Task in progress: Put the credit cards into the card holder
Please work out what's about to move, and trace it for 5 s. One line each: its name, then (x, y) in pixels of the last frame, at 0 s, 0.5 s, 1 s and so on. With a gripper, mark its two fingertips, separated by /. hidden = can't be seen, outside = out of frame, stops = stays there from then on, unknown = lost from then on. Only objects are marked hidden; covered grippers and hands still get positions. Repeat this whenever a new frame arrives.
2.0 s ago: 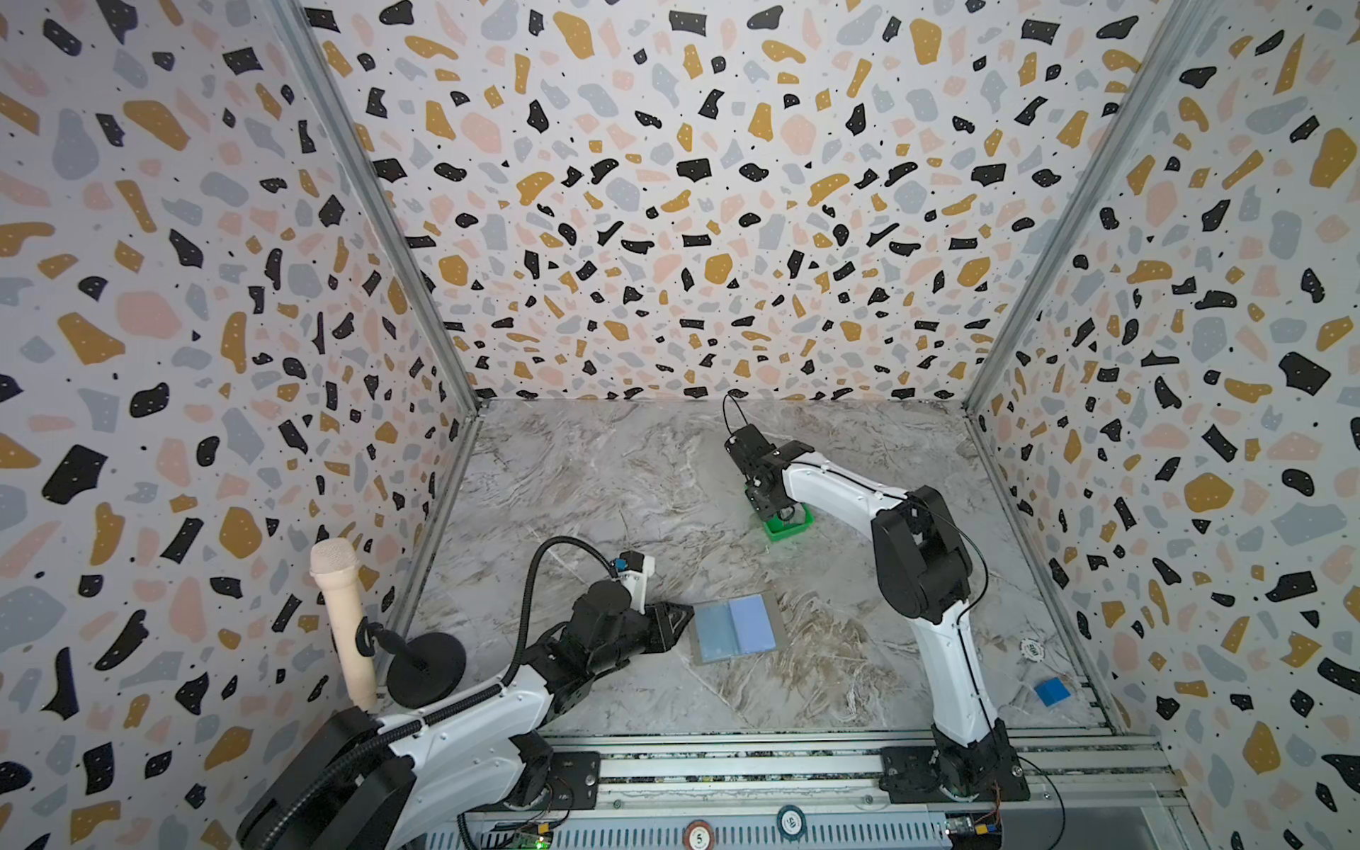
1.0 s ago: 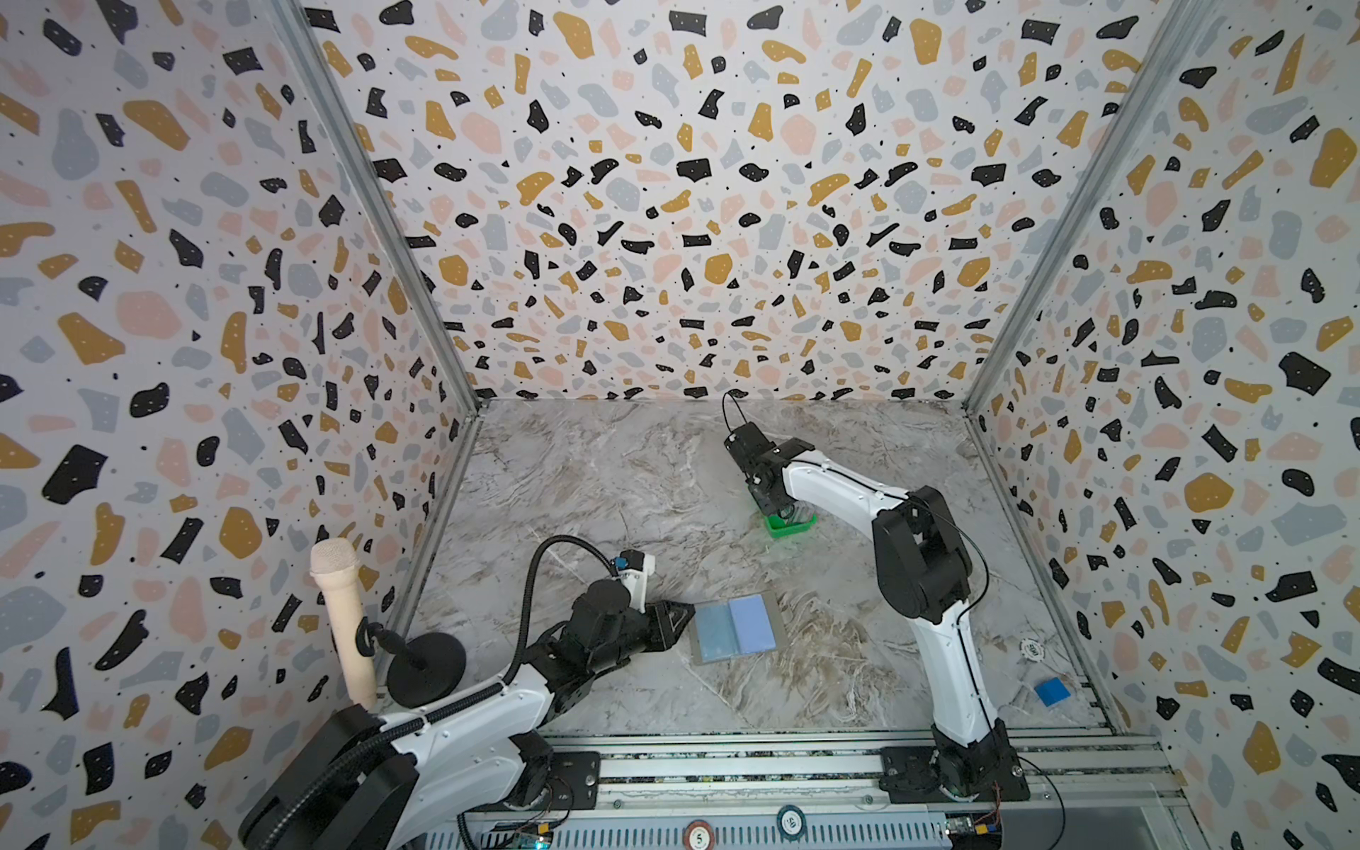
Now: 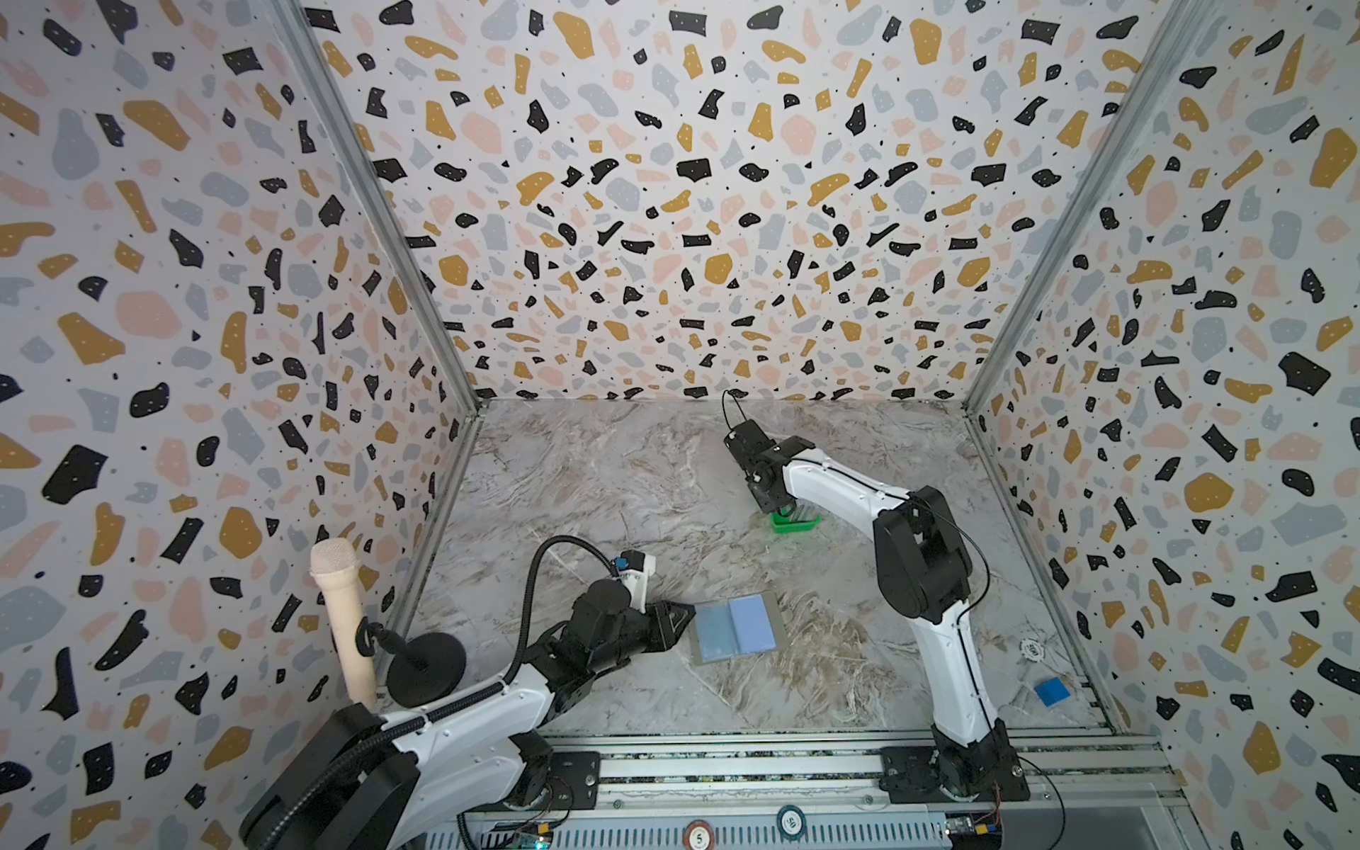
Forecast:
teal credit card: hidden hidden hidden (767, 465) (727, 533) (725, 558) (723, 584) (725, 599) (725, 604) (742, 603) (744, 610)
robot's left gripper: (682, 611)/(693, 610) (682, 611)/(693, 610) (682, 612)/(694, 611) (692, 570)/(703, 567) (710, 532)/(713, 530) (717, 533)/(717, 533) (719, 569)/(719, 569) (723, 580)/(723, 580) (725, 583)/(725, 583) (693, 569)/(700, 570) (694, 619)/(694, 619)
robot's right gripper: (786, 489)/(792, 486) (791, 484)/(793, 483) (810, 468)/(811, 468) (776, 476)/(777, 476) (735, 541)/(736, 540) (735, 559)/(740, 555) (747, 594)/(751, 583) (741, 598)/(747, 585) (732, 603)/(734, 598) (749, 604)/(749, 603) (751, 608)/(751, 608)

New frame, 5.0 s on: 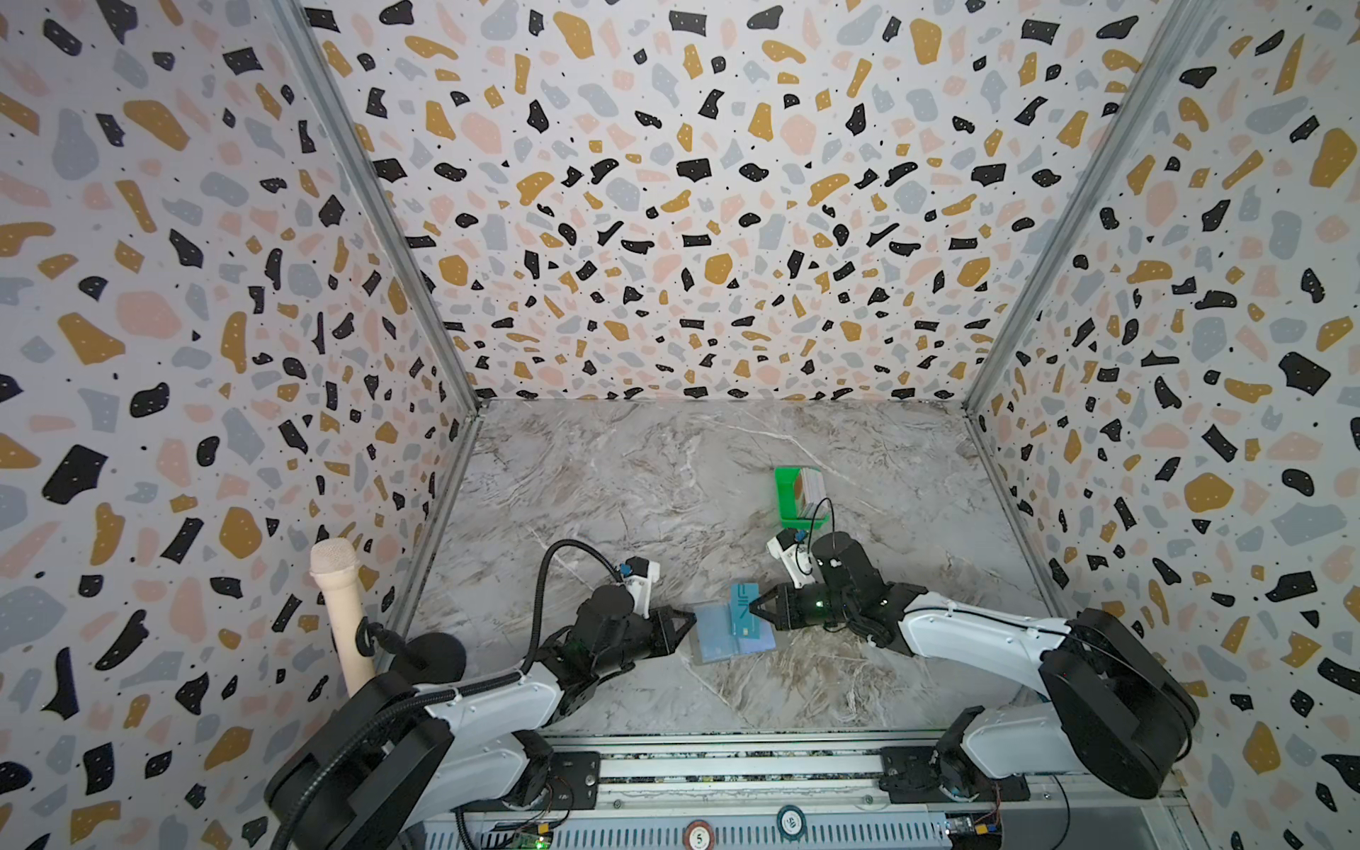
robot's right gripper: (751, 608)/(751, 608) (749, 605)/(750, 605) (747, 607)/(748, 607) (748, 613)/(748, 613) (746, 618)/(746, 618) (751, 624)/(751, 624) (750, 630)/(751, 630) (746, 630)/(747, 630) (750, 631)/(750, 631) (747, 632)/(748, 632) (734, 631)/(734, 631)

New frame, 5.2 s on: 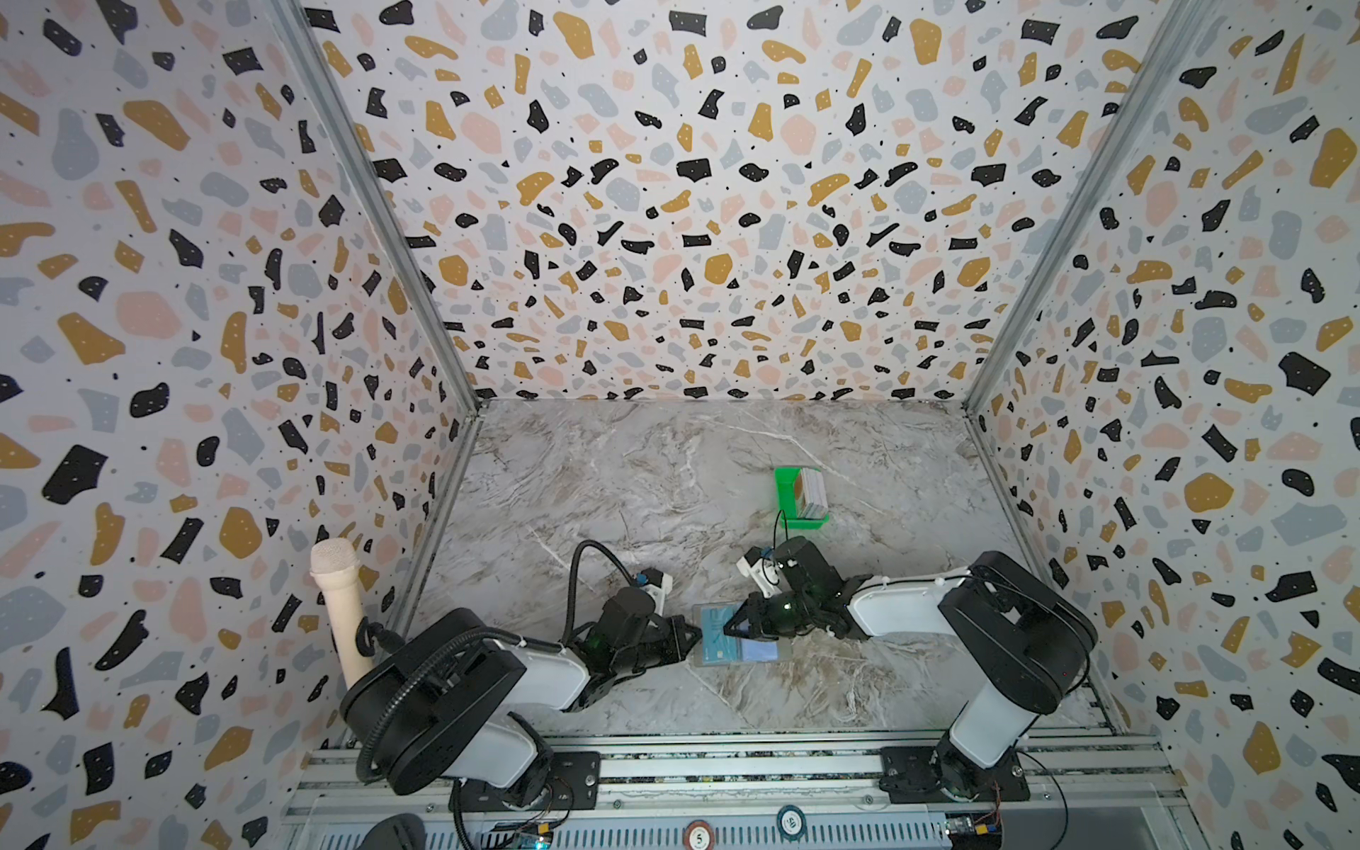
robot's right gripper: (725, 631)/(728, 632) (728, 626)/(739, 624) (739, 620)/(739, 619) (733, 627)/(734, 627) (737, 614)/(755, 608) (749, 618)/(770, 609) (751, 622)/(758, 618) (747, 621)/(761, 614) (748, 617)/(768, 607) (757, 616)/(769, 610) (760, 614)/(762, 613)

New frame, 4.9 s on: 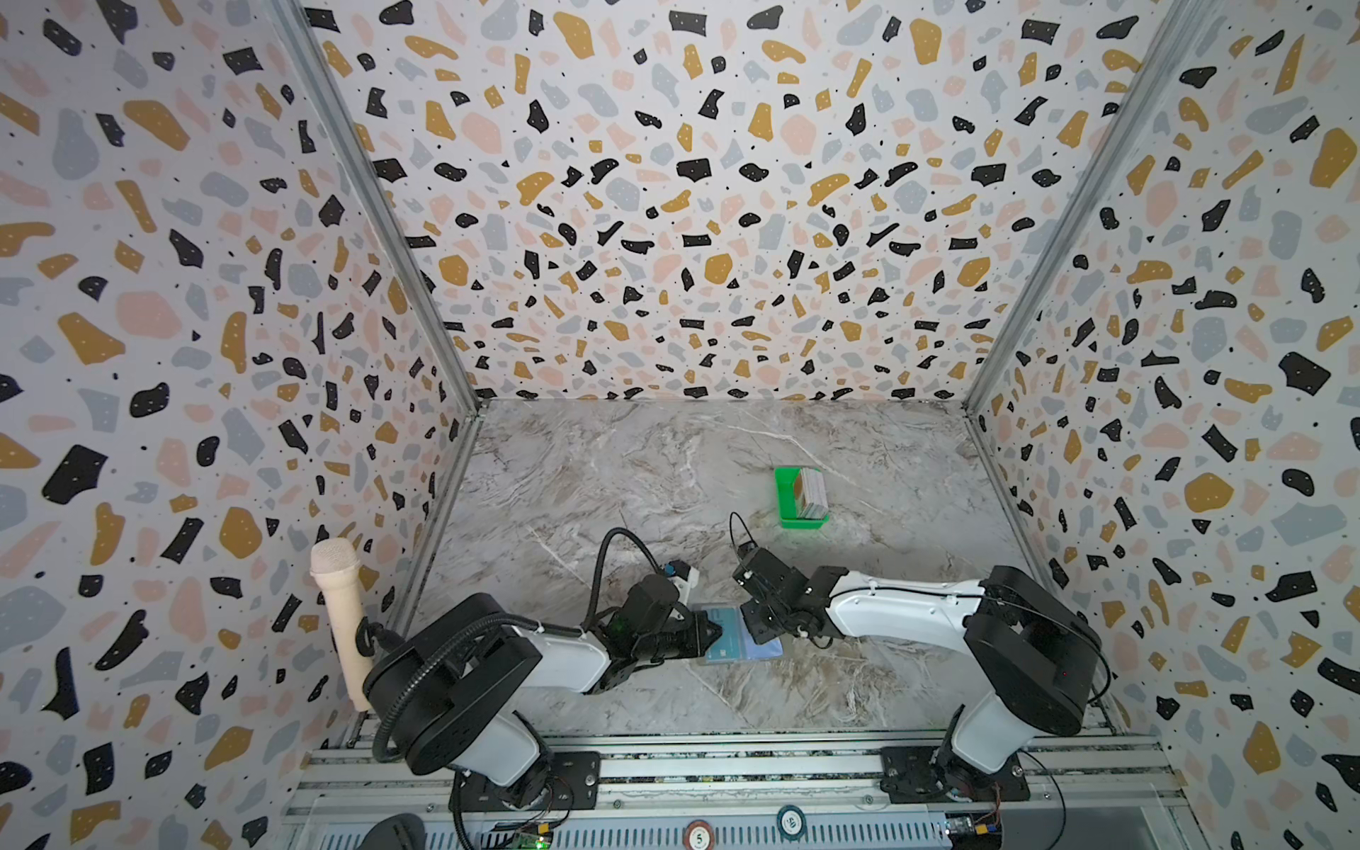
robot's left gripper: (720, 633)/(720, 633) (721, 633)/(722, 633) (716, 632)/(716, 632) (718, 616)/(719, 616) (712, 631)/(713, 631) (701, 600)/(716, 600) (689, 614)/(707, 614) (686, 615)/(704, 616) (679, 616)/(697, 616) stops
robot's right gripper: (760, 613)/(762, 612) (737, 621)/(757, 612) (719, 623)/(740, 614) (724, 597)/(743, 589) (755, 626)/(774, 620) (776, 506)/(814, 501) (794, 485)/(841, 479) (791, 493)/(836, 483) (804, 493)/(845, 481) (820, 491)/(858, 480) (821, 504)/(862, 497)

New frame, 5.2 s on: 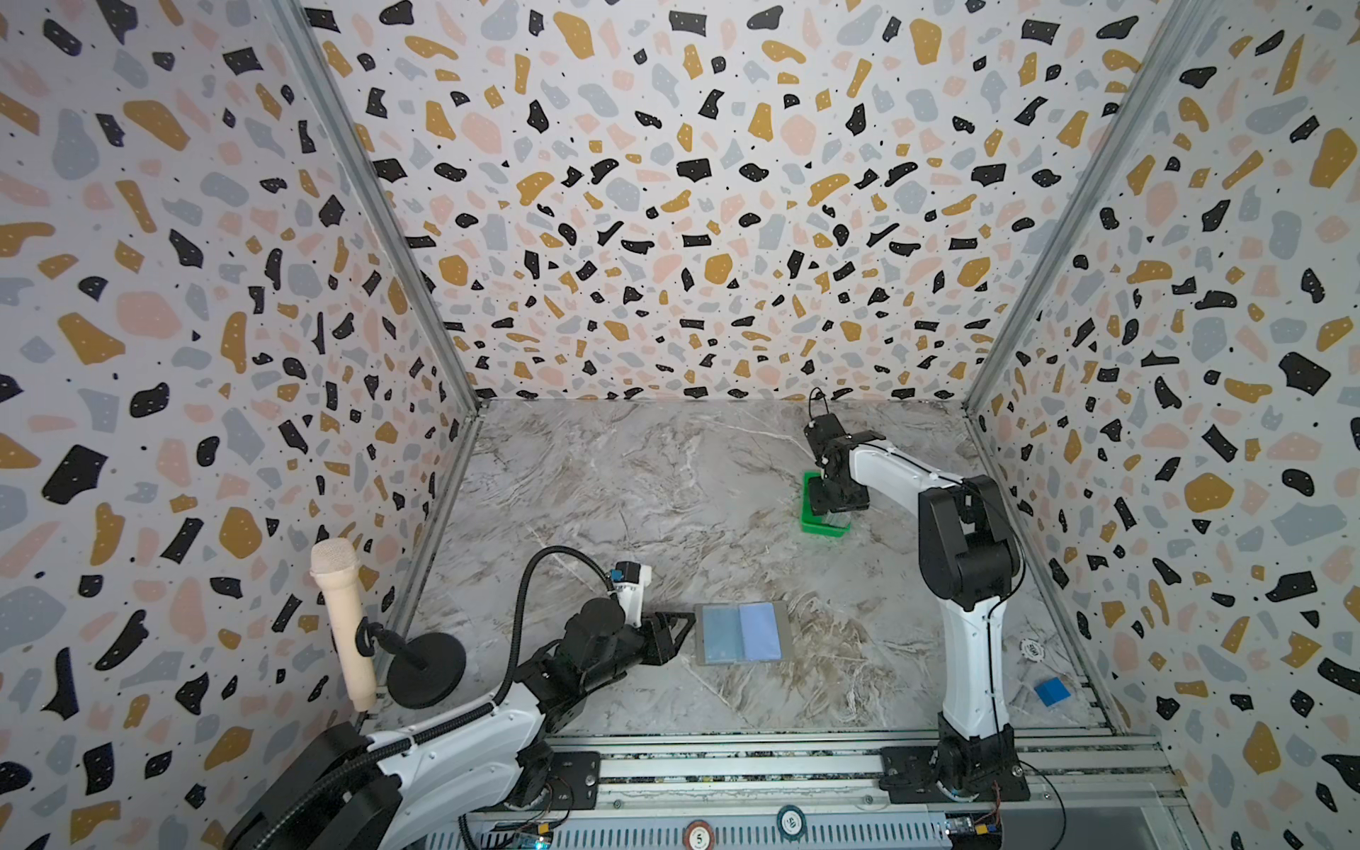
green card tray: (827, 504) (782, 510) (782, 510) (816, 499) (829, 490) (799, 494) (765, 504) stops
robot's left gripper: (676, 618)/(693, 618) (676, 619)/(693, 619) (676, 620)/(693, 619) (676, 620)/(693, 619) (676, 620)/(693, 619) (686, 598)/(703, 598) (713, 533)/(730, 529) (725, 510)/(739, 505) stops
robot's right gripper: (820, 509)/(849, 506) (768, 518)/(794, 502) (777, 510)/(810, 489) (807, 495)/(842, 478) (832, 496)/(865, 487) (795, 500)/(814, 496) (762, 512)/(779, 507) (757, 512)/(775, 507) (754, 510)/(771, 506) (748, 521)/(778, 513) (753, 522)/(788, 510)

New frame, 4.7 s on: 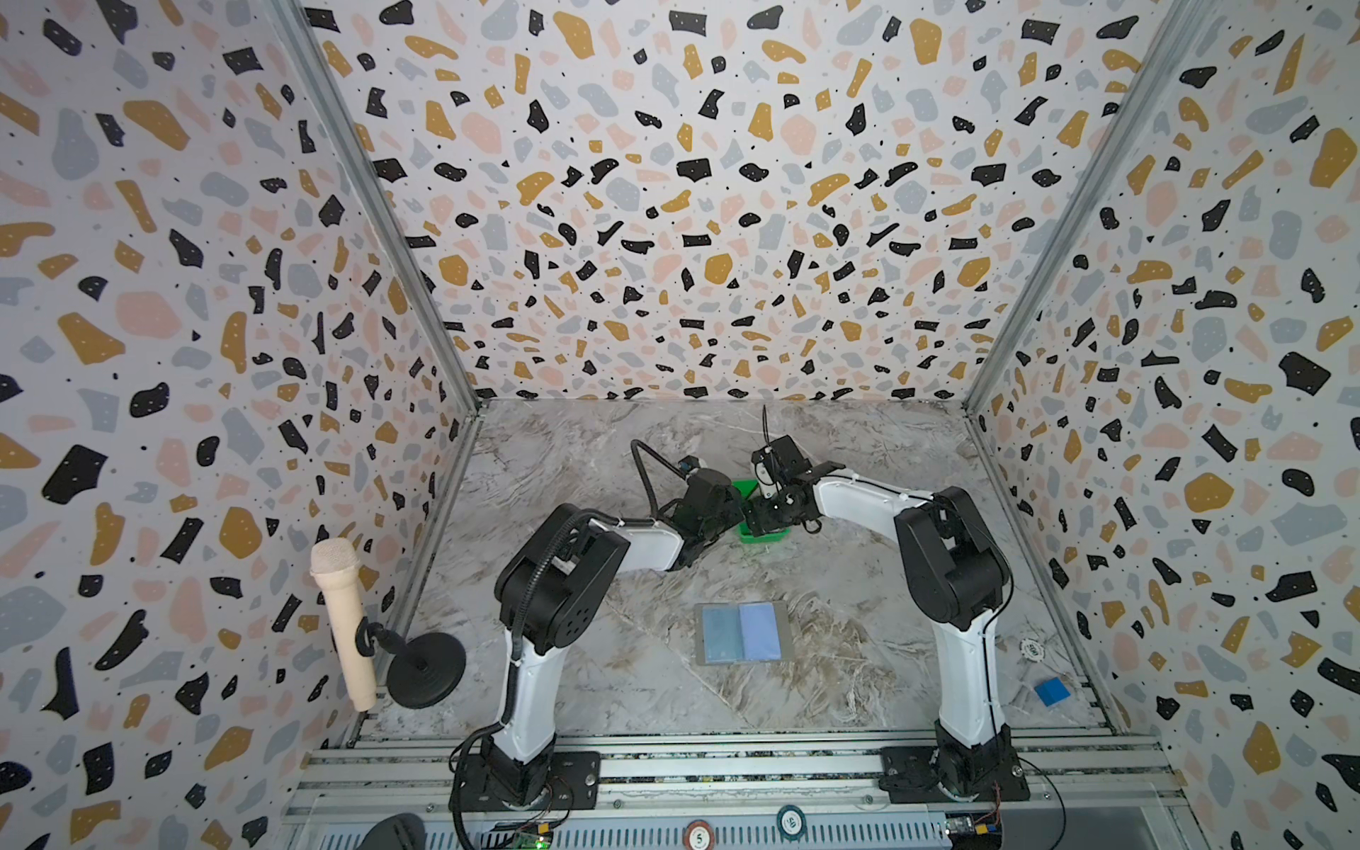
robot's right gripper: (750, 523)/(783, 513) (757, 519)/(792, 507) (761, 506)/(792, 496) (759, 489)/(782, 480) (745, 501)/(781, 487) (748, 514)/(784, 500) (759, 506)/(792, 491) (761, 502)/(792, 489) (765, 496)/(785, 486) stops

